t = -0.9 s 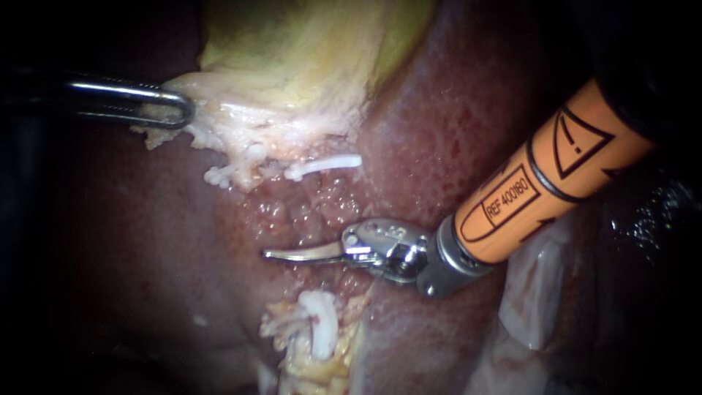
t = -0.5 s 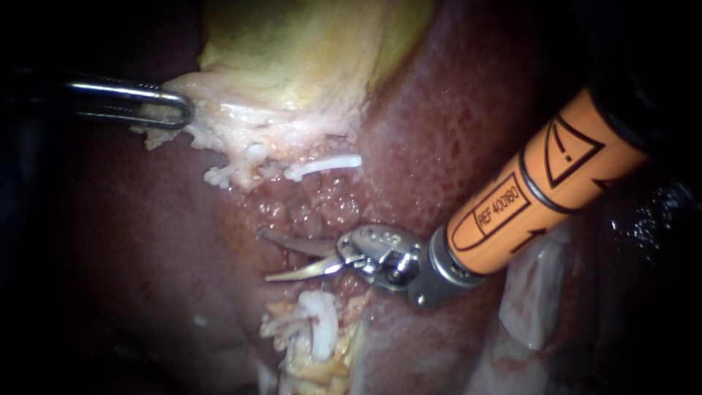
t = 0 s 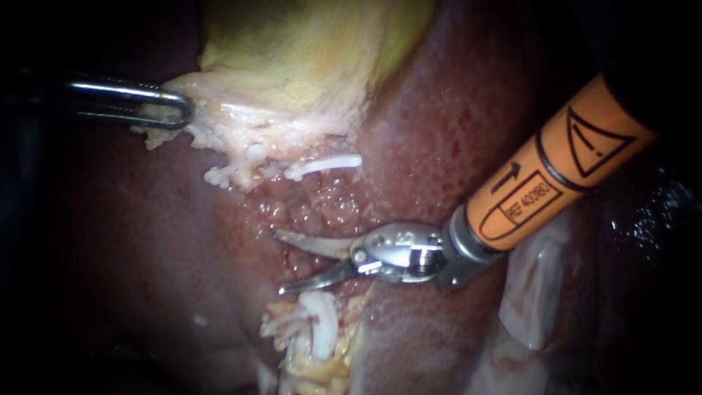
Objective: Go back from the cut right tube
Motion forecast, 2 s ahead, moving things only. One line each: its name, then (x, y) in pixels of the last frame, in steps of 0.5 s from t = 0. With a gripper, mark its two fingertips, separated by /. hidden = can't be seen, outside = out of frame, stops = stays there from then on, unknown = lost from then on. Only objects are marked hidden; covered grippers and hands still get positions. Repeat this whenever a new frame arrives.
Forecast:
yellow-green gallbladder: (298, 77) (298, 77) (305, 81) (312, 85) (316, 88)
left gripper (forceps): (193, 108)/(190, 116) (193, 108)/(190, 116) (210, 120)/(206, 129) (227, 133)/(223, 142) (237, 140)/(233, 149)
right gripper (scissors): (273, 233)/(279, 291) (380, 219)/(385, 282) (407, 211)/(413, 274) (434, 202)/(442, 265) (451, 196)/(458, 260)

